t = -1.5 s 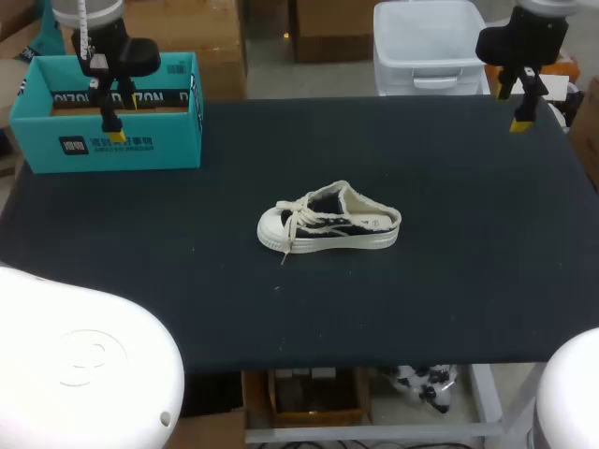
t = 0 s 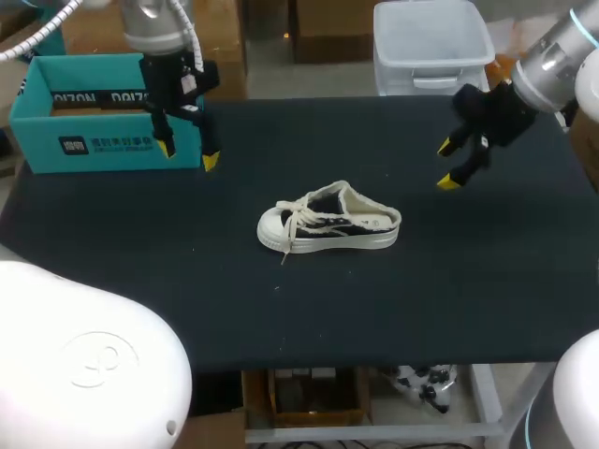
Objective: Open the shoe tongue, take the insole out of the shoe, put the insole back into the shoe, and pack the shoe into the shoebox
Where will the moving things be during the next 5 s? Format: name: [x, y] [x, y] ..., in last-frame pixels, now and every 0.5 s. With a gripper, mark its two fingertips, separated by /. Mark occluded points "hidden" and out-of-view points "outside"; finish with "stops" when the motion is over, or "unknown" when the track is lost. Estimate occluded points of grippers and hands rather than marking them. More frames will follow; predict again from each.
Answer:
left gripper: [208, 171]/[168, 157] [230, 175]/[184, 167] [250, 182]/[204, 175] [255, 185]/[209, 177] [258, 188]/[212, 179] [260, 190]/[214, 180] [264, 192]/[217, 182] [271, 195]/[224, 185] [313, 195]/[262, 189] [330, 199]/[289, 194] [347, 203]/[315, 199]
right gripper: [438, 186]/[437, 153] [416, 212]/[416, 183] [394, 235]/[396, 203] [386, 238]/[387, 206] [380, 240]/[381, 207] [375, 243]/[377, 207] [372, 242]/[374, 207] stops

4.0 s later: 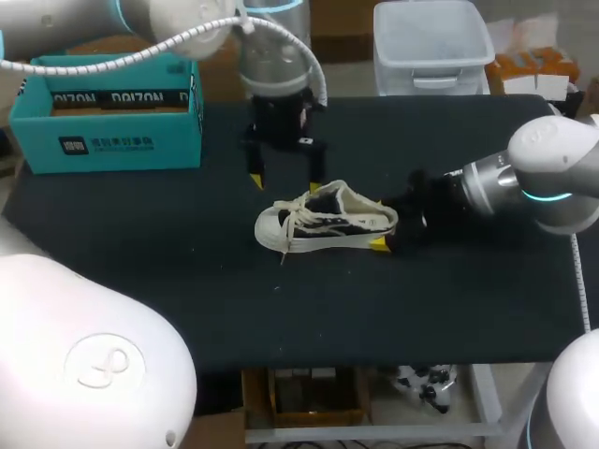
left gripper: [313, 195]/[262, 189] [330, 199]/[289, 194] [347, 203]/[315, 199] [345, 206]/[321, 203] [325, 204]/[313, 202] [301, 200]/[293, 200] [293, 196]/[279, 199] [292, 188]/[278, 189] [302, 170]/[295, 164] [315, 179]/[310, 169] [324, 197]/[319, 184]

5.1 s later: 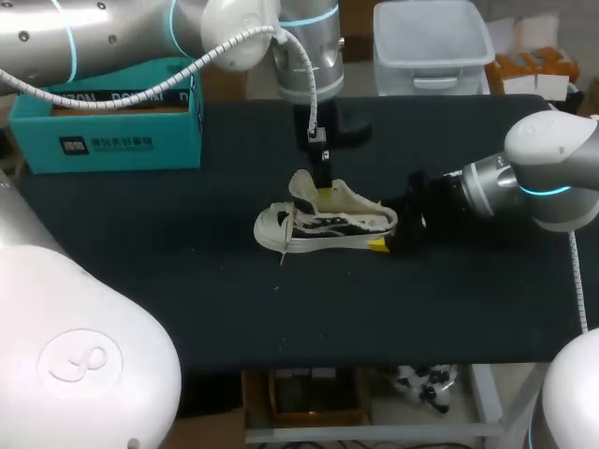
blue and white insole: [328, 224] [328, 224] [328, 224] [328, 224] [328, 224] [329, 224] [330, 223] [330, 223] [330, 221] [337, 215] [344, 196]
left gripper: [326, 200]/[321, 187] [326, 221]/[323, 207] [327, 232]/[323, 216] [326, 237]/[322, 219] [325, 240]/[323, 220] [328, 239]/[326, 221] [331, 236]/[329, 221] [334, 233]/[332, 222] [340, 227]/[337, 219] [344, 219]/[342, 213] [353, 196]/[350, 190]

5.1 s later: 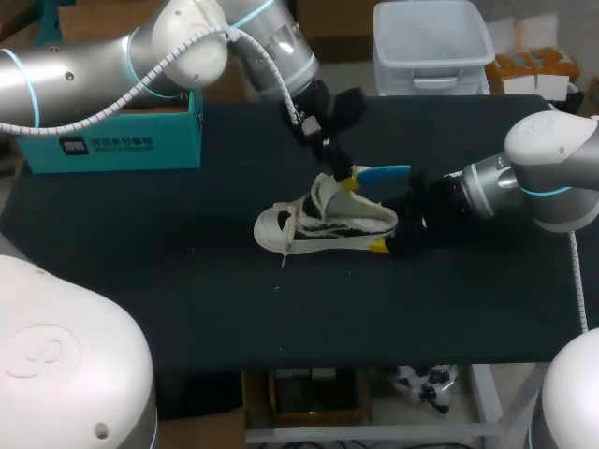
blue and white insole: [345, 192] [350, 171] [332, 155] [281, 146] [246, 147] [220, 155] [211, 164] [210, 166] [226, 152] [242, 143] [259, 133]
left gripper: [355, 191]/[352, 184] [358, 173]/[355, 166] [340, 158]/[337, 151] [288, 147]/[287, 140] [252, 148]/[252, 140] [227, 156]/[227, 148] [219, 164]/[219, 156] [218, 165]/[218, 157] [234, 154]/[235, 147] [250, 145]/[252, 138] [267, 136]/[270, 130]
right gripper: [369, 246]/[372, 210] [383, 243]/[384, 208] [389, 229]/[390, 197] [382, 201]/[384, 171] [365, 197]/[368, 170] [341, 209]/[345, 184] [334, 212]/[338, 190] [333, 202]/[335, 195] [332, 197]/[335, 192] [331, 204]/[336, 200] [331, 211]/[337, 209]

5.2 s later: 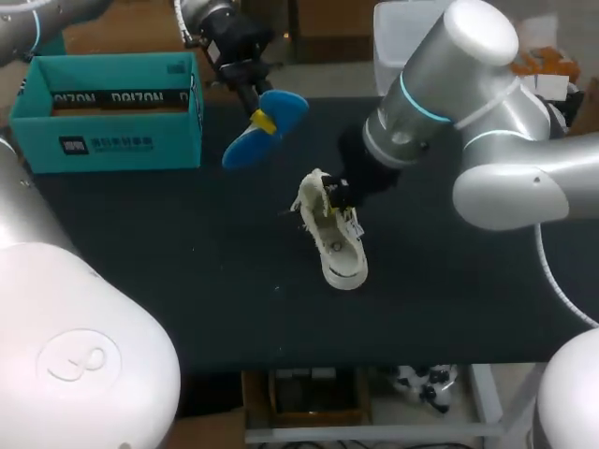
blue and white insole: [266, 129] [266, 131] [268, 136] [279, 155] [291, 175] [294, 183] [292, 184] [308, 208] [321, 225] [324, 235] [335, 238]
left gripper: [273, 133]/[277, 126] [274, 136]/[279, 129] [277, 140]/[283, 134] [286, 157]/[296, 146] [297, 176]/[308, 159] [297, 182]/[308, 164] [294, 182]/[303, 166] [310, 207]/[319, 193] [328, 226]/[334, 217] [335, 241]/[341, 234] [342, 242]/[351, 235]
right gripper: [330, 214]/[337, 212] [327, 207]/[364, 211] [334, 202]/[376, 207] [341, 195]/[381, 214] [345, 186]/[383, 220] [348, 187]/[380, 228] [350, 194]/[375, 242] [343, 195]/[367, 246] [341, 202]/[362, 249] [345, 215]/[357, 247] [347, 217]/[353, 239]

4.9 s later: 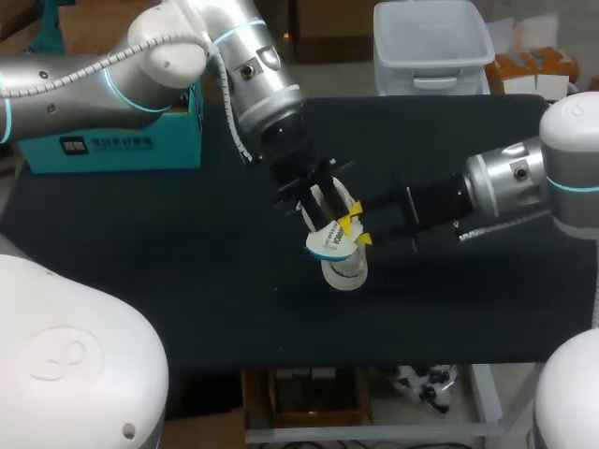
blue and white insole: [333, 239] [342, 235] [351, 232] [357, 233] [360, 236] [361, 237] [360, 237] [358, 237] [355, 239] [348, 244] [340, 250]
left gripper: [343, 242]/[350, 237] [337, 241]/[354, 230] [331, 239]/[358, 223] [311, 222]/[347, 204] [282, 196]/[325, 176] [265, 184]/[311, 161] [266, 196]/[307, 167] [267, 208]/[303, 172] [275, 220]/[307, 178] [292, 238]/[317, 192] [308, 252]/[327, 208]
right gripper: [346, 216]/[353, 239] [349, 219]/[354, 235] [353, 222]/[355, 231] [355, 223]/[357, 230] [357, 223]/[359, 231] [357, 223]/[359, 231] [355, 223]/[357, 230] [352, 222]/[355, 229] [350, 224]/[353, 231] [346, 228]/[348, 236] [341, 231]/[344, 240]

